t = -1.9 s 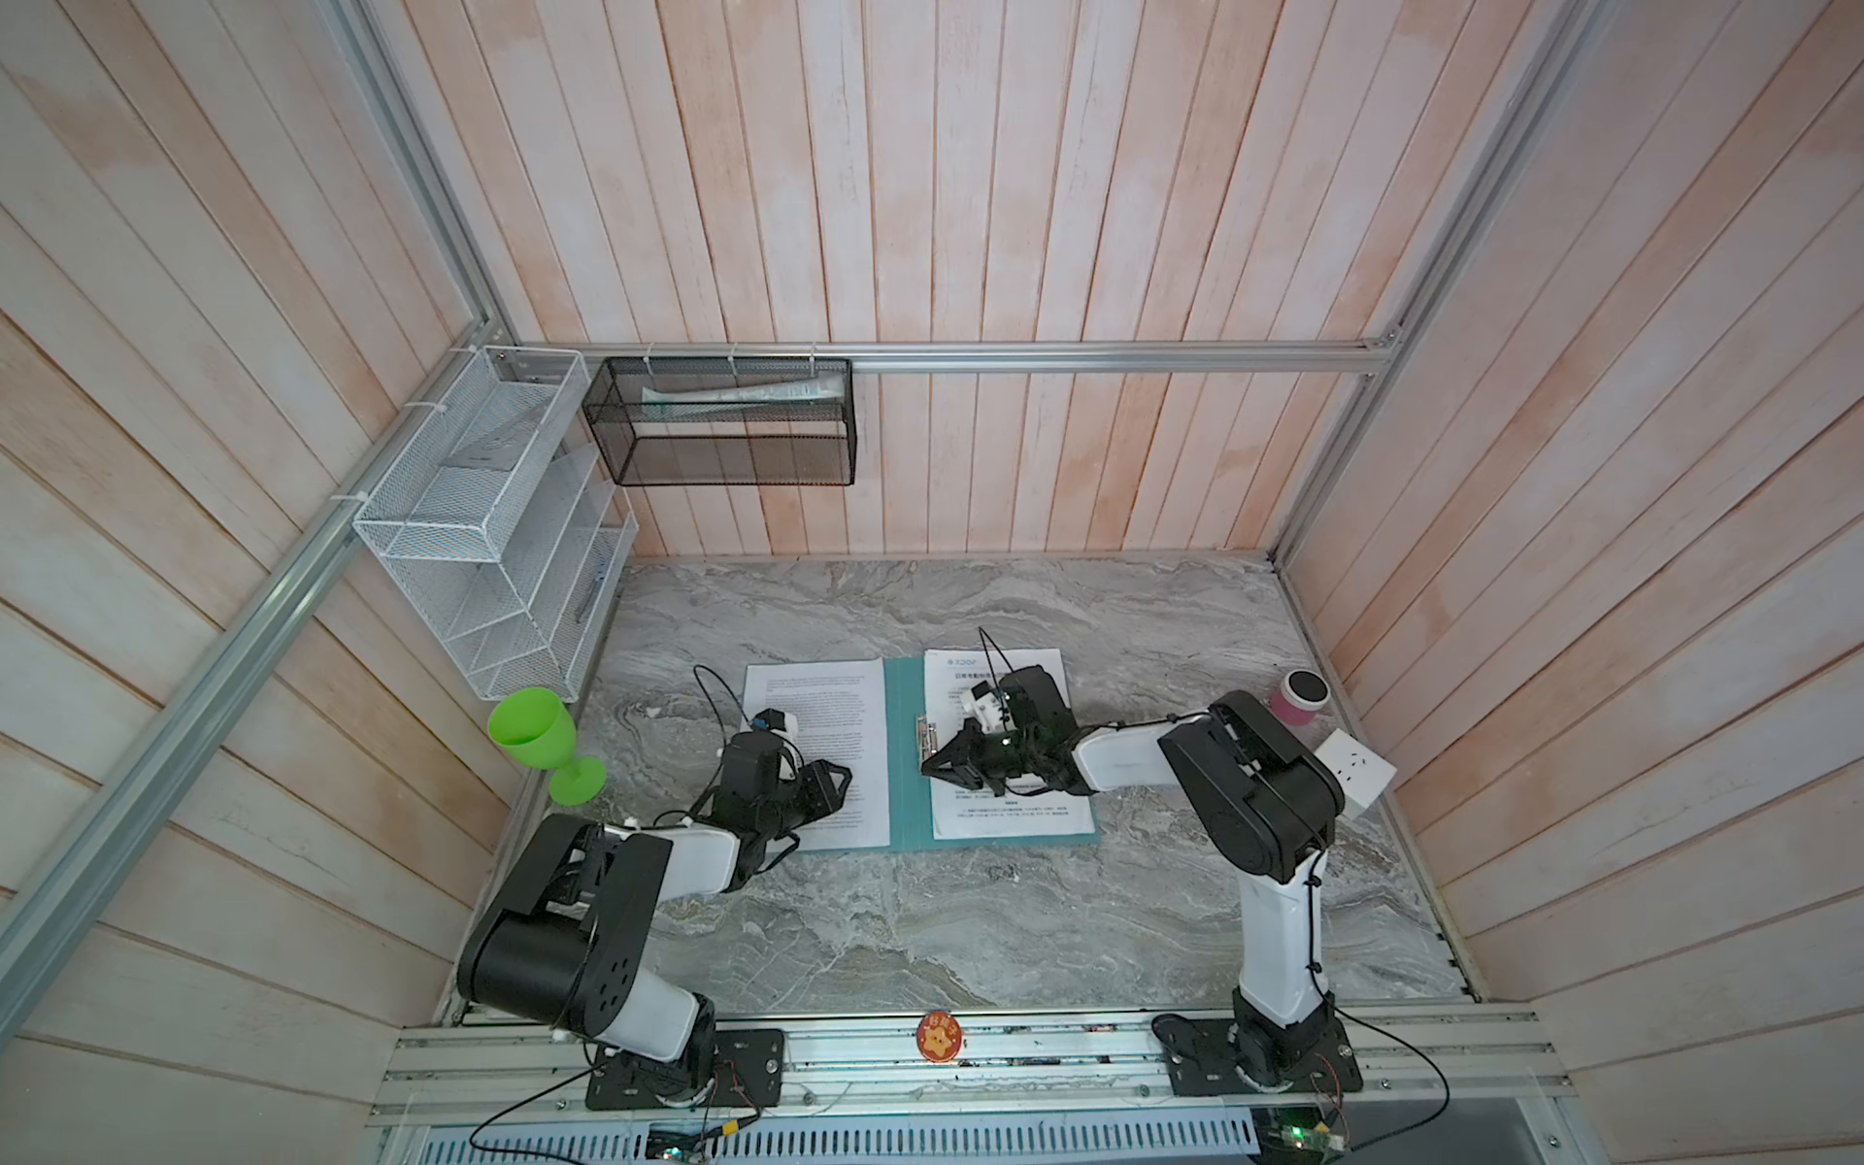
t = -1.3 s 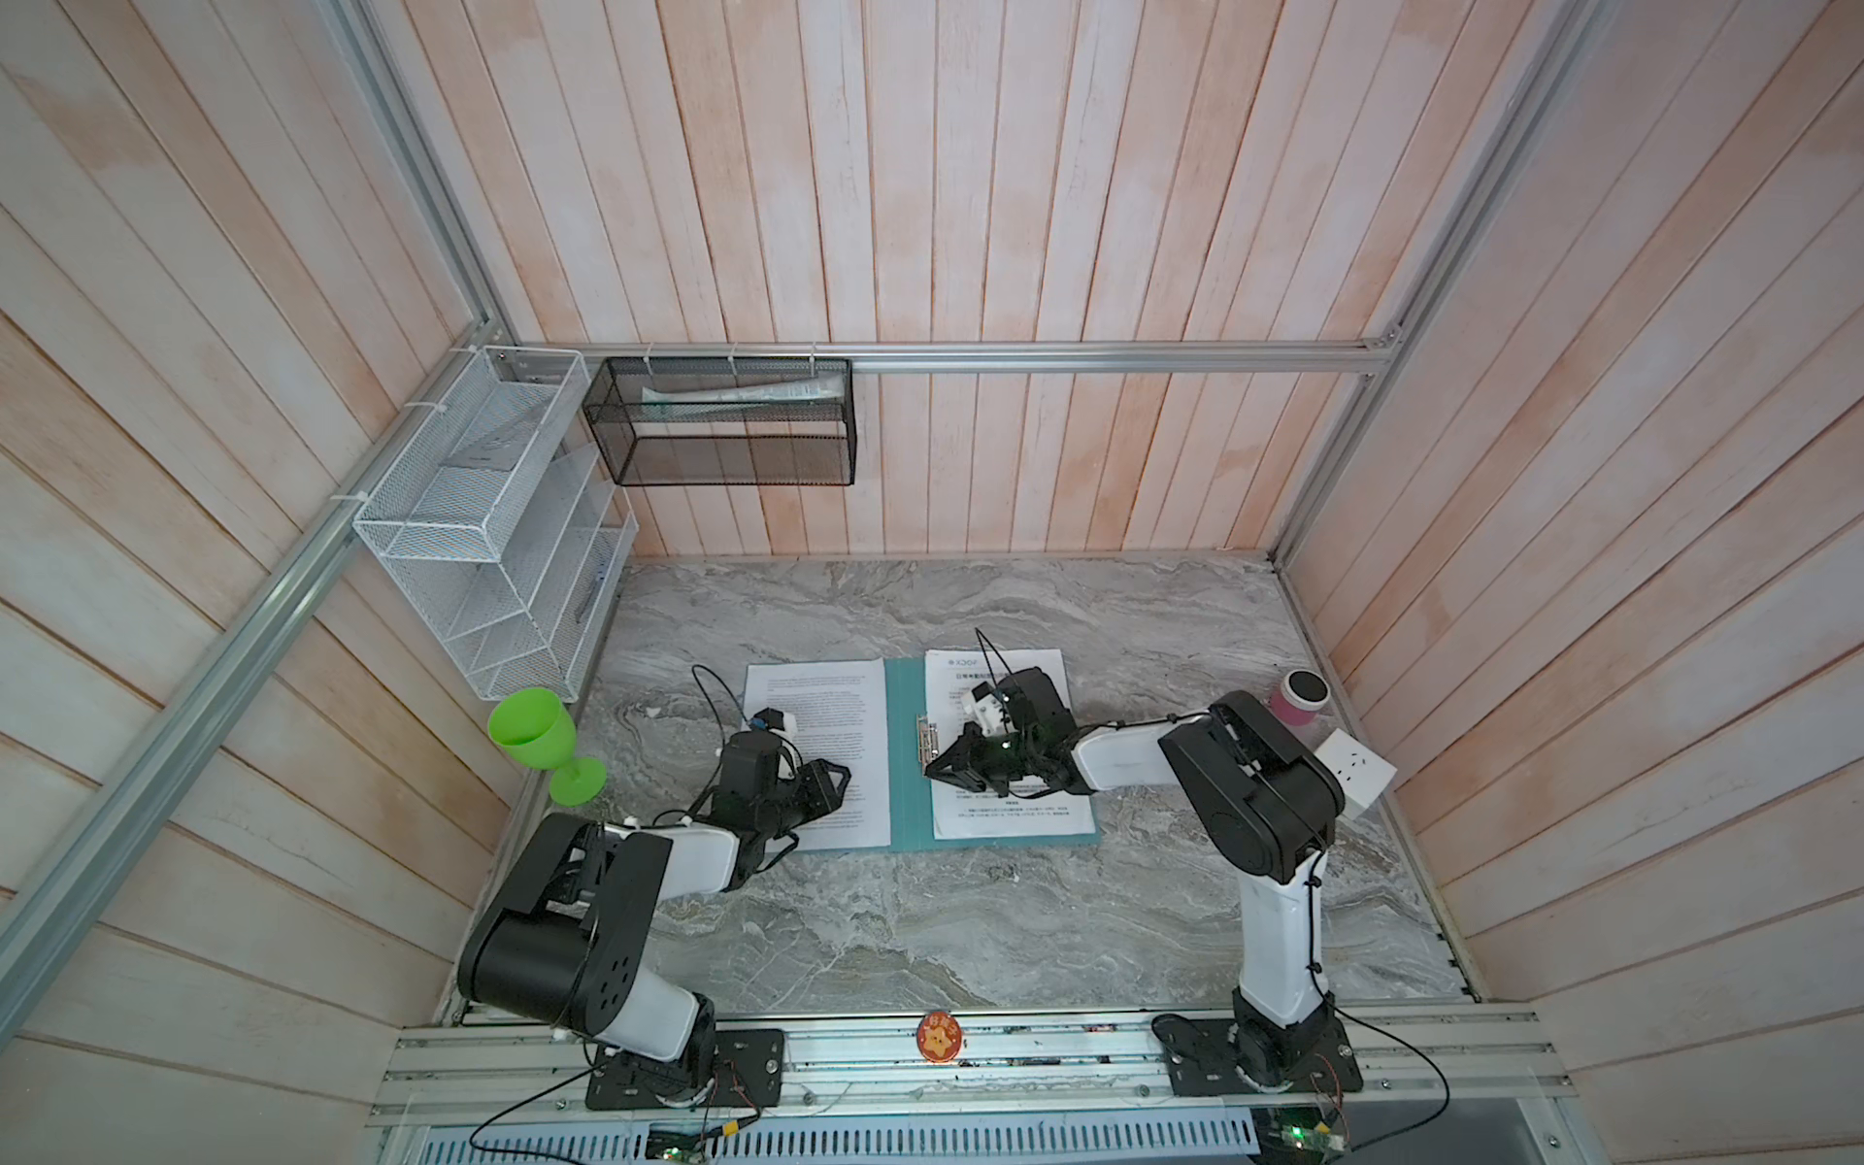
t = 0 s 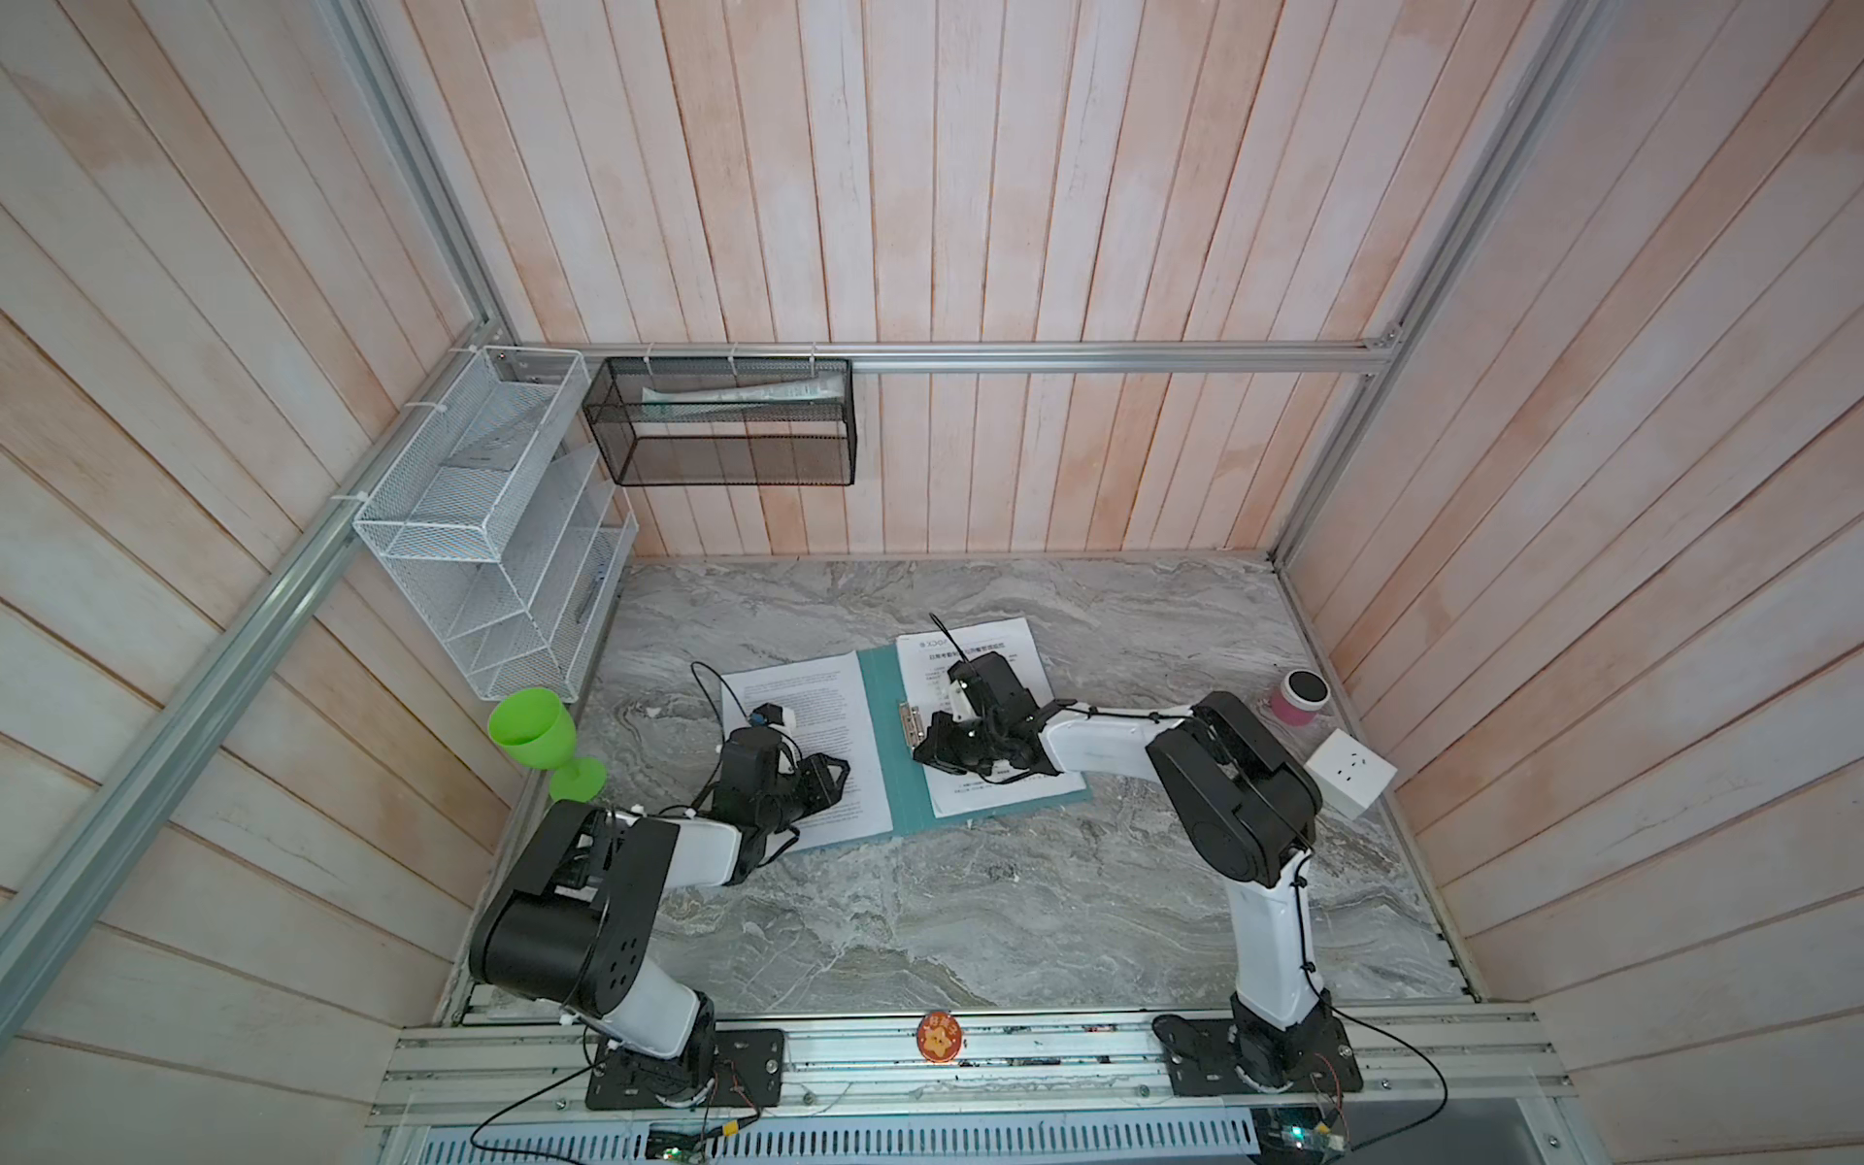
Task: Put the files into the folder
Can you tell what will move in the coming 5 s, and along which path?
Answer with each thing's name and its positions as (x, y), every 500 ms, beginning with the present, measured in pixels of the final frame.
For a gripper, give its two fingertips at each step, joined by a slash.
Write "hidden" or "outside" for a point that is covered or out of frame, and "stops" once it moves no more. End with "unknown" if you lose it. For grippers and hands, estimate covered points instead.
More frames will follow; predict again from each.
teal folder with papers: (897, 734) (920, 749) (919, 749) (918, 749) (917, 749) (917, 749) (920, 749) (946, 745) (972, 744) stops
robot's left gripper: (828, 777)/(848, 768) (822, 779)/(854, 765) (799, 706)/(842, 697) (738, 733)/(782, 716) (726, 744)/(762, 723) (731, 747)/(765, 728) (733, 749)/(766, 730) (736, 751)/(769, 732) (764, 772)/(801, 753) (774, 806)/(812, 786) (796, 796)/(830, 778)
robot's right gripper: (916, 758)/(916, 758) (933, 766)/(939, 768) (979, 672)/(1024, 680) (971, 655)/(992, 653) (915, 708)/(929, 704) (919, 731)/(928, 728) (920, 736)/(928, 734) (950, 730)/(956, 729) (978, 735)/(984, 735) stops

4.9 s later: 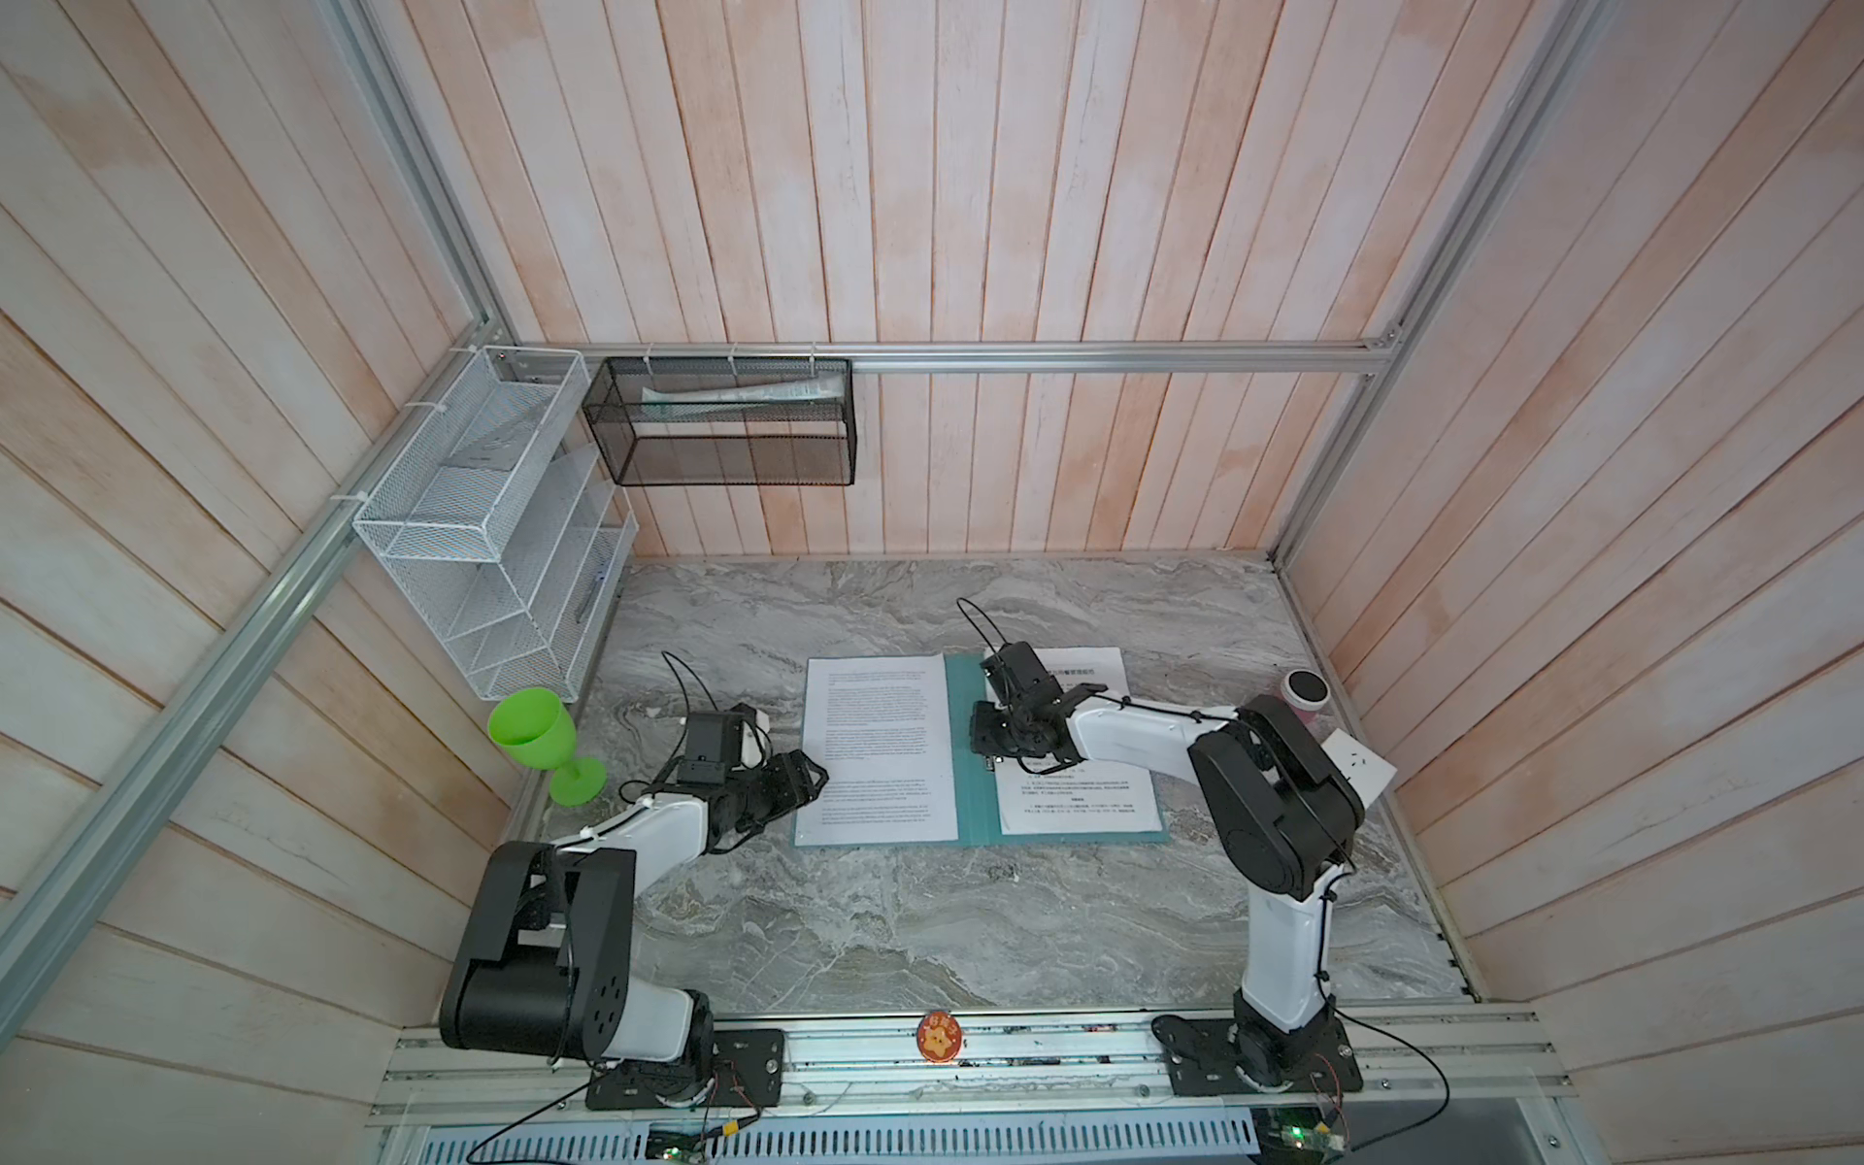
teal folder with papers: (976, 746) (973, 743) (970, 738) (968, 739) (963, 744) (978, 758) (1006, 766) (1002, 771) (1007, 775) (1014, 778) (997, 782)
robot's left gripper: (792, 796)/(827, 778) (798, 797)/(828, 778) (820, 745)/(840, 728) (853, 705)/(874, 695) (897, 702)/(918, 694) (925, 721)/(948, 712) (925, 722)/(948, 713) (925, 725)/(948, 715) (928, 726)/(952, 715) (939, 735)/(963, 726) (940, 744)/(972, 739)
robot's right gripper: (979, 736)/(984, 736) (977, 734)/(981, 735) (969, 734)/(973, 734) (947, 740)/(950, 741) (900, 751)/(903, 751) (893, 769)/(896, 770) (937, 764)/(944, 770) (937, 761)/(964, 775) (1003, 759)/(1034, 774) (1107, 731)/(1138, 750) (1092, 775)/(1121, 792)

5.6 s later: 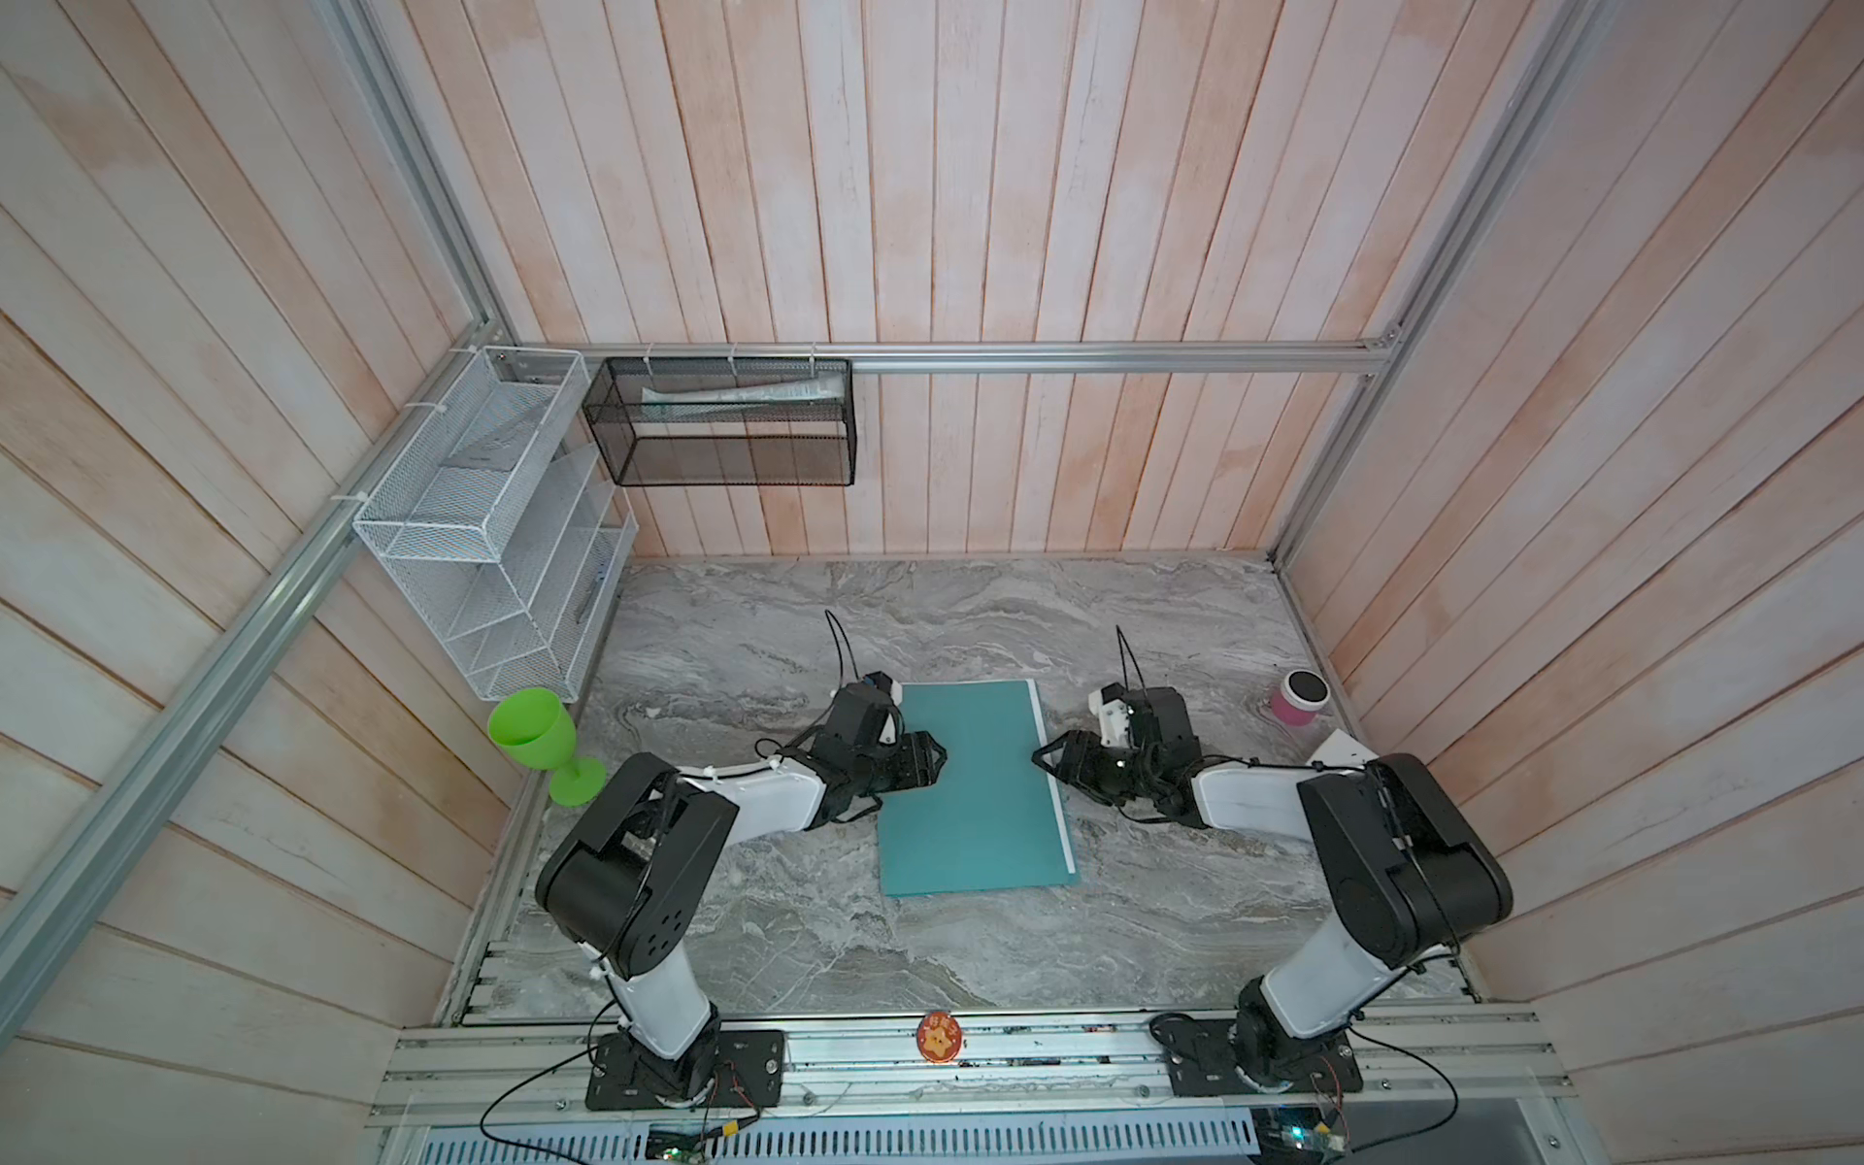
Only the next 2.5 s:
robot's left gripper: (908, 762)/(944, 756) (894, 732)/(930, 726) (823, 682)/(888, 676) (651, 720)/(726, 698) (663, 716)/(733, 701) (666, 715)/(736, 701)
robot's right gripper: (1035, 758)/(1059, 773) (1021, 750)/(1043, 766) (1059, 688)/(1109, 702) (1104, 704)/(1166, 713) (1210, 689)/(1283, 711) (1214, 712)/(1286, 731)

